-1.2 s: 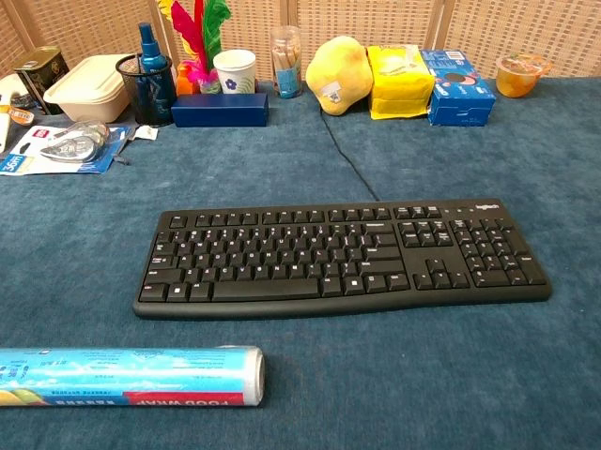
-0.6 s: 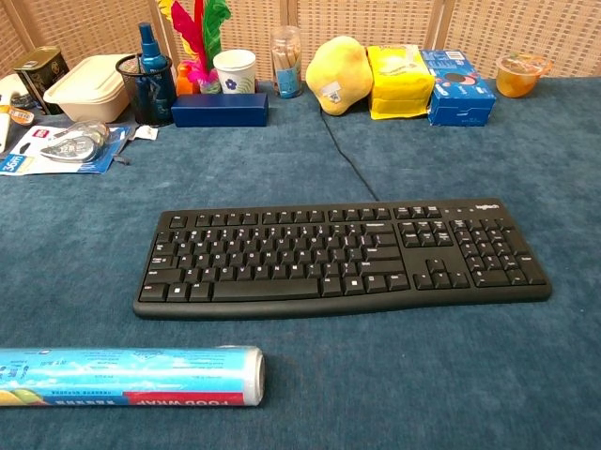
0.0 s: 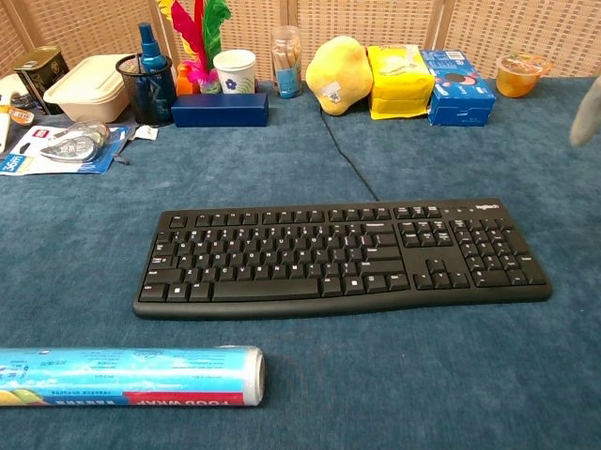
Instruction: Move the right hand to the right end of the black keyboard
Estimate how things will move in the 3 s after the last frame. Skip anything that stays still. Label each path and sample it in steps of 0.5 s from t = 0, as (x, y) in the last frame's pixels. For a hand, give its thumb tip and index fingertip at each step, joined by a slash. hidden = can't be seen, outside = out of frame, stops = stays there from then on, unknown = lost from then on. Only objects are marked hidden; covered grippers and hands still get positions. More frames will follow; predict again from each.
right robot hand: (599, 96)/(578, 141) (545, 166)/(519, 216) (526, 204)/(507, 243) (521, 221)/(503, 253) (522, 228)/(505, 259) (535, 210)/(513, 240) (554, 157)/(521, 187)

